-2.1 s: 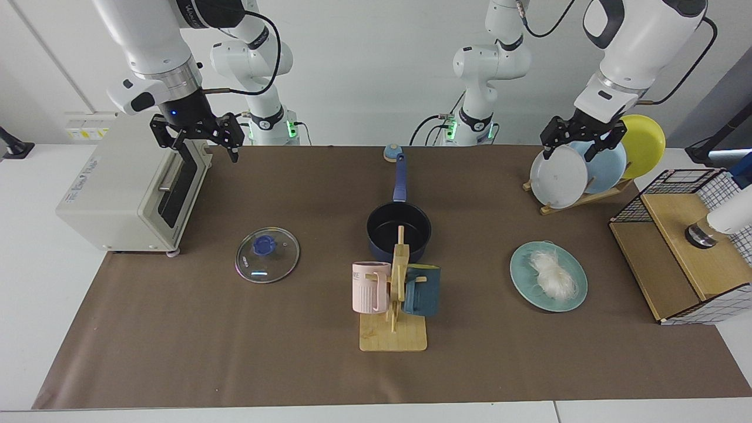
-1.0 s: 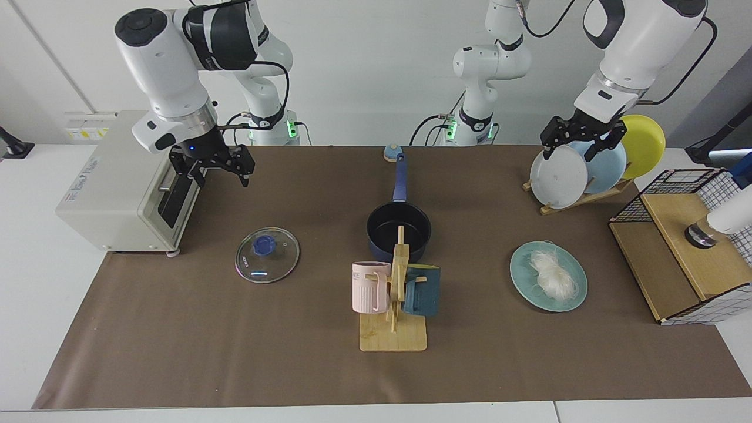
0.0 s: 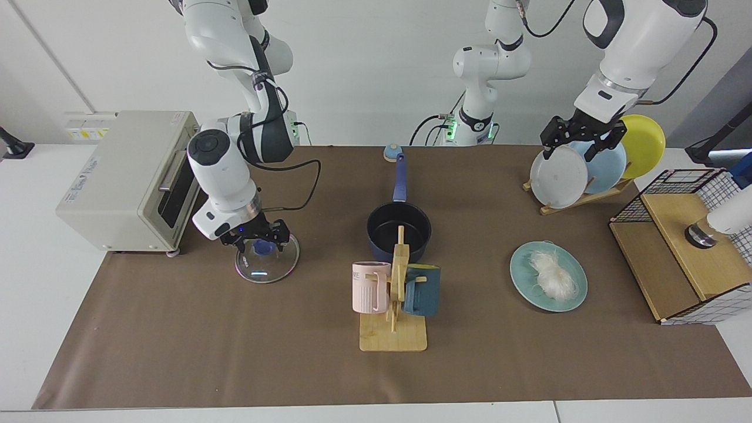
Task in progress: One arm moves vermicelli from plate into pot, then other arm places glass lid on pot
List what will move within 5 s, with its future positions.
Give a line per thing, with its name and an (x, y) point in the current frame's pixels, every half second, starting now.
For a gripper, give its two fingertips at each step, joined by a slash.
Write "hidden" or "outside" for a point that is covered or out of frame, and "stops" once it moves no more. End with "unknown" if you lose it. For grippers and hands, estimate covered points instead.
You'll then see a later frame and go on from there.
glass lid with blue knob: (267, 255) (267, 255) (267, 255) (265, 254) (259, 247) (256, 216) (259, 210) stops
white vermicelli bundle: (552, 275) (552, 275) (552, 275) (552, 275) (552, 275) (552, 275) (552, 275) (553, 276) (554, 276) (513, 253) (453, 218)
robot's left gripper: (548, 157)/(586, 159) (548, 157)/(586, 159) (548, 157)/(586, 159) (548, 157)/(586, 159) (548, 168)/(587, 170) (550, 256)/(581, 249) (550, 283)/(578, 273) (541, 288)/(566, 277) (544, 285)/(558, 279) (540, 265)/(553, 261) (451, 213)/(466, 211)
robot's right gripper: (246, 251)/(281, 250) (251, 254)/(284, 253) (249, 252)/(281, 251) (259, 254)/(274, 253) (252, 249)/(268, 248) (249, 213)/(266, 212) (252, 208)/(269, 207) stops

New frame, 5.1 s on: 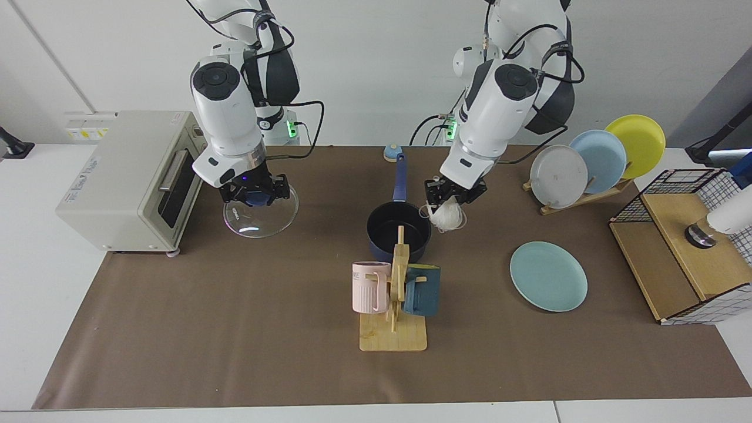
glass lid with blue knob: (261, 210) (261, 210) (263, 210) (273, 207) (302, 200) (342, 191) (378, 205) (391, 216) (396, 225) stops
white vermicelli bundle: (445, 214) (399, 231) (395, 236) stops
robot's left gripper: (440, 211)/(455, 211) (388, 228)/(402, 228) (387, 233)/(400, 233) (389, 236)/(414, 236) (441, 220)/(476, 220) (534, 189)/(572, 193) (558, 183)/(597, 188) stops
robot's right gripper: (253, 208)/(270, 207) (253, 208)/(270, 207) (253, 208)/(270, 207) (264, 206)/(281, 205) (293, 199)/(310, 200) (333, 188)/(349, 190) (373, 202)/(388, 207) (391, 216)/(406, 221) (391, 223)/(405, 228) stops

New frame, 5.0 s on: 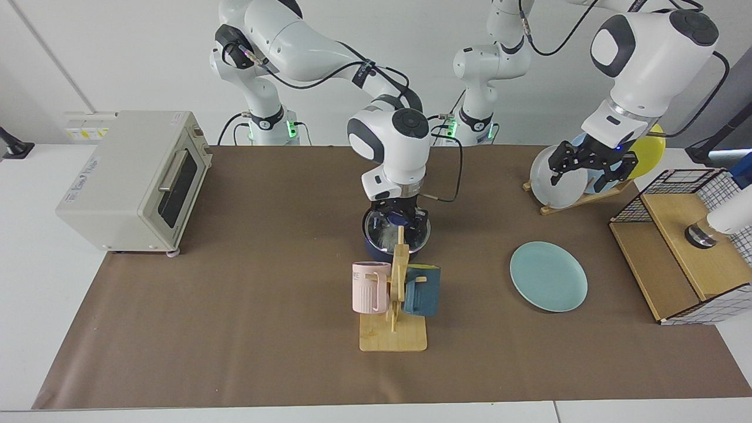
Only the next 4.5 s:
robot's right gripper: (391, 225)/(405, 231) (389, 224)/(403, 230) (389, 221)/(402, 228) (387, 221)/(401, 227) (380, 217)/(405, 230) (381, 208)/(412, 221) (361, 196)/(397, 204) (285, 210)/(324, 215) (198, 196)/(240, 199) (167, 155)/(210, 157)

